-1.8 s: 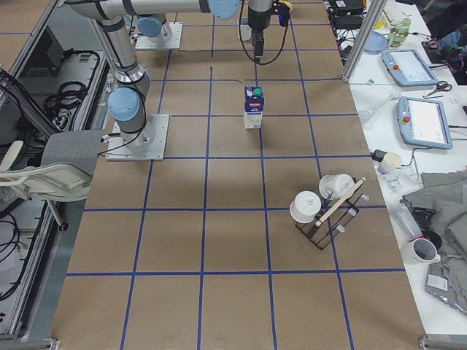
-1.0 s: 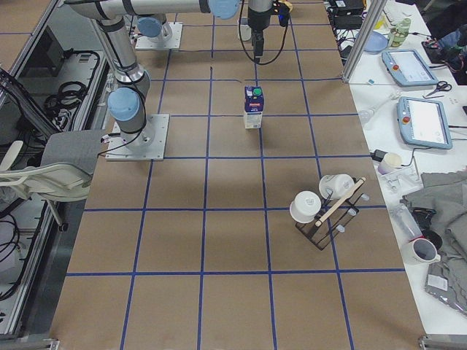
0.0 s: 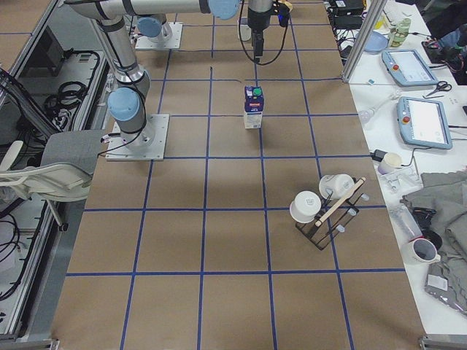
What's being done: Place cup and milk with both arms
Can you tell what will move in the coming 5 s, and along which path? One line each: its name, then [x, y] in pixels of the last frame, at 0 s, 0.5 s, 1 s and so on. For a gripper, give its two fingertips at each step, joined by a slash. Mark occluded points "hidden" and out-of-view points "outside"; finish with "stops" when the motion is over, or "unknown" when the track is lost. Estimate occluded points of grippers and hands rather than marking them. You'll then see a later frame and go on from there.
white cup: [245, 30] [245, 30] [245, 30] [245, 30] [245, 30] [245, 30] [245, 30] [250, 35] [257, 43] [259, 56] [258, 67]
robot's left gripper: outside outside outside outside [241, 6]/[245, 14] [241, 14]/[244, 22] [242, 22]/[243, 25] [247, 24]/[247, 24] [255, 34]/[255, 34] [255, 49]/[256, 50] [254, 59]/[255, 60]

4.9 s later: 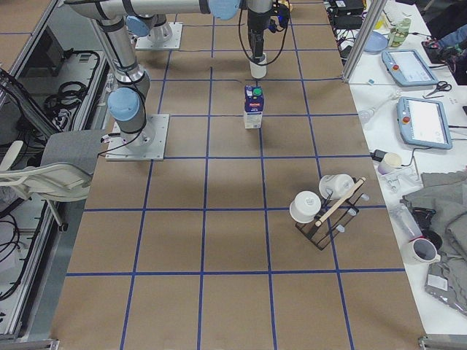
blue and white milk carton: [253, 108] [253, 108] [253, 108] [253, 108] [254, 108] [254, 109] [256, 107] [264, 96] [271, 84] [268, 81] [264, 78]
robot's left gripper: [255, 58]/[255, 58] [253, 59]/[255, 63] [259, 40]/[265, 47] [260, 2]/[264, 10] outside stops
robot's right gripper: [254, 47]/[256, 62] [254, 47]/[256, 62] [255, 47]/[256, 62] [256, 61]/[258, 76] [258, 84]/[260, 98] [254, 94]/[255, 106] [256, 95]/[257, 102] [268, 85]/[269, 92] [272, 71]/[272, 79] [264, 61]/[263, 68] [260, 61]/[260, 68]

